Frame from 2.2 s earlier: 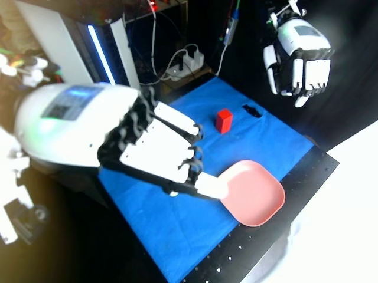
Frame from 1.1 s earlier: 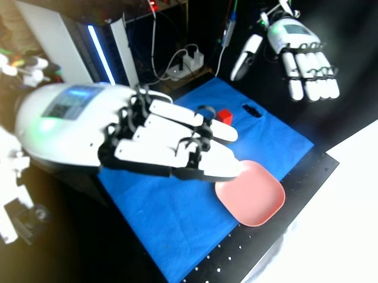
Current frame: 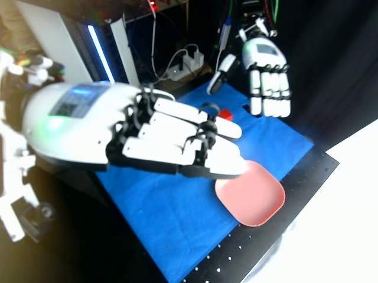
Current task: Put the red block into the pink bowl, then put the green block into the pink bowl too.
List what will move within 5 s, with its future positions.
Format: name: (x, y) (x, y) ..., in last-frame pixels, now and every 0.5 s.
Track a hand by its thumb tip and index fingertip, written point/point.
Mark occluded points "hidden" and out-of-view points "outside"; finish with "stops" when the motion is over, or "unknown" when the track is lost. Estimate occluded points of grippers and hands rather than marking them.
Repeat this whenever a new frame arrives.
red block: (224, 121) (224, 121) (224, 121) (225, 121) (230, 120) (239, 119) (256, 120) (273, 123) (286, 129) (281, 148) (266, 169)
left robot hand: (182, 126)/(240, 133) (182, 127)/(240, 135) (183, 128)/(240, 137) (183, 129)/(240, 139) (184, 129)/(241, 139) (185, 129)/(243, 138) (187, 127)/(245, 135) (191, 124)/(248, 132) (196, 122)/(254, 128) (200, 117)/(257, 123) (201, 115)/(257, 119)
right robot hand: (210, 93)/(256, 114) (212, 100)/(246, 118) (213, 107)/(237, 122) (216, 112)/(230, 126) (222, 113)/(233, 125) (232, 112)/(243, 123) (249, 111)/(263, 122) (265, 115)/(283, 125) (276, 120)/(300, 132) (270, 137)/(292, 152) (260, 154)/(277, 175)

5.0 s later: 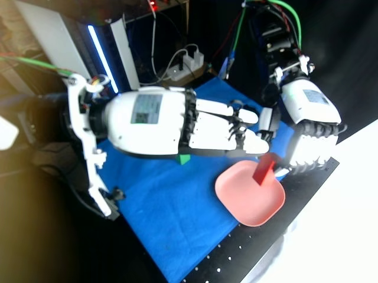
red block: (266, 169) (258, 177) (253, 181) (250, 187) stops
left robot hand: (201, 115)/(257, 119) (201, 113)/(257, 115) (201, 112)/(257, 114) (201, 112)/(257, 113) (195, 113)/(250, 119) (181, 120)/(234, 128) (170, 132)/(214, 139) (169, 139)/(207, 147) (175, 142)/(204, 152) (176, 144)/(195, 152) (181, 147)/(194, 153)
right robot hand: (260, 154)/(277, 175) (250, 165)/(264, 182) (247, 169)/(265, 193) (244, 170)/(274, 204) (258, 155)/(310, 189) (280, 133)/(347, 158) (287, 121)/(355, 139) (282, 118)/(344, 134) (277, 117)/(340, 132) (274, 116)/(338, 132) (267, 116)/(328, 133)

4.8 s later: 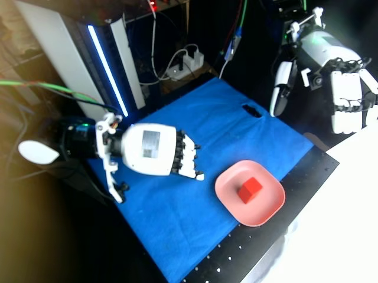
red block: (250, 190) (250, 190) (250, 190) (250, 190) (250, 190) (250, 190) (259, 192) (262, 193) (263, 192) hidden hidden
green block: hidden hidden hidden (213, 172) (220, 185) (238, 187) hidden hidden hidden hidden hidden
left robot hand: (177, 146)/(190, 152) (187, 149)/(200, 156) (196, 153)/(211, 159) (203, 162)/(220, 167) (211, 175)/(229, 179) (230, 177)/(247, 180) (236, 176)/(254, 179) (238, 175)/(255, 178) (238, 174)/(256, 179) (241, 170)/(273, 172) (244, 166)/(290, 165)
right robot hand: (273, 116)/(337, 133) (259, 116)/(315, 134) (246, 116)/(292, 134) (231, 114)/(270, 131) (216, 111)/(248, 124) (206, 109)/(235, 124) (201, 106)/(232, 119) (195, 100)/(224, 111) (196, 100)/(226, 109) (202, 102)/(236, 112) (208, 105)/(245, 116)

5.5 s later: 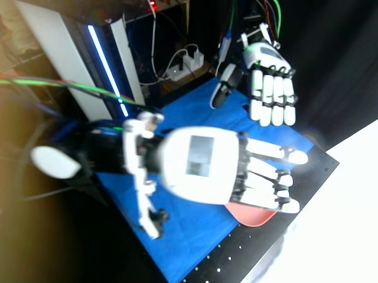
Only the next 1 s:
left robot hand: (247, 162)/(307, 159) (186, 135)/(260, 108) (125, 108)/(213, 57)
right robot hand: (213, 107)/(255, 119) (232, 90)/(292, 91) (252, 73)/(329, 62)

